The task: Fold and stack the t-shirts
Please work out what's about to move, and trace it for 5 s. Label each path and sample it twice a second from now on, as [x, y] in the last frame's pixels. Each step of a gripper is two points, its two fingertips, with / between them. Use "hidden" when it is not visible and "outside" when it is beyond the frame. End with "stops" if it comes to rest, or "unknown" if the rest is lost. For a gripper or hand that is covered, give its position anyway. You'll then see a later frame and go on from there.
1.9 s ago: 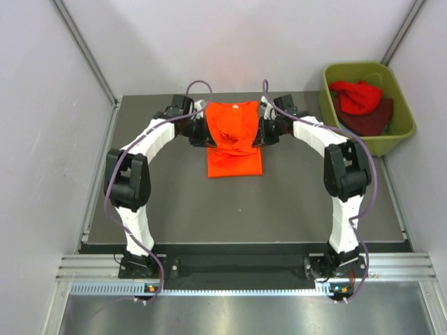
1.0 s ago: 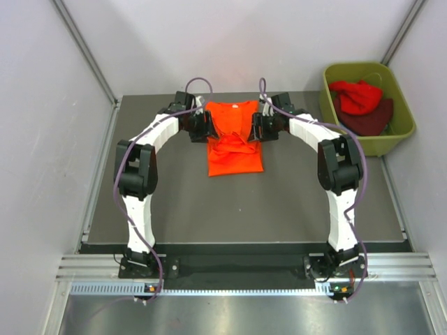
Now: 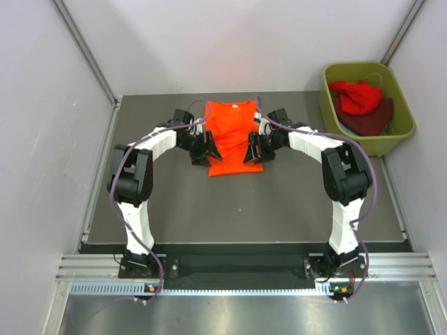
orange t-shirt: [234, 138] [234, 138] [234, 138] [234, 138] [236, 137] [238, 138] [237, 137] [237, 132] stops
robot's left gripper: [211, 165]/[222, 159] [208, 180]/[218, 173] [209, 178]/[218, 173] [214, 176]/[214, 176] [215, 168]/[215, 168] [215, 154]/[215, 154] [214, 134]/[214, 134] [216, 119]/[216, 119] [218, 116]/[218, 116] [208, 109]/[221, 106] [199, 117]/[211, 114]
robot's right gripper: [245, 162]/[255, 162] [257, 163]/[267, 164] [255, 168]/[263, 170] [259, 172]/[259, 172] [260, 161]/[260, 161] [262, 156]/[262, 156] [259, 135]/[259, 135] [259, 122]/[259, 122] [260, 123]/[260, 123] [258, 116]/[267, 117] [257, 115]/[268, 116]

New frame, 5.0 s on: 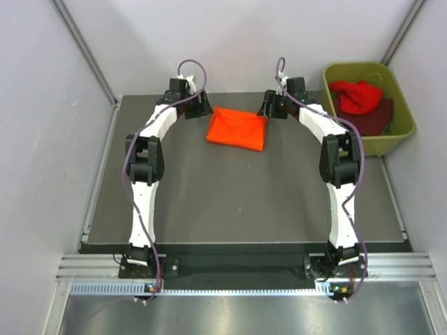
orange t-shirt: [237, 129] [237, 129] [237, 129] [237, 130] [235, 129] [202, 124] [172, 126] [152, 125] [135, 122] [126, 120] [125, 120]
robot's left gripper: [200, 116]/[213, 113] [198, 126]/[208, 121] [208, 126]/[215, 121] [217, 126]/[223, 122] [219, 127]/[219, 127] [182, 119]/[182, 119] [151, 126]/[151, 126] [130, 127]/[130, 127] [112, 122]/[112, 122] [107, 119]/[107, 119] [99, 118]/[112, 119]
robot's right gripper: [258, 115]/[268, 116] [248, 123]/[258, 123] [247, 130]/[257, 131] [247, 131]/[257, 132] [247, 132]/[257, 132] [259, 117]/[271, 117] [262, 123]/[274, 123] [265, 123]/[277, 122] [266, 127]/[278, 126] [264, 128]/[277, 126] [262, 129]/[274, 127]

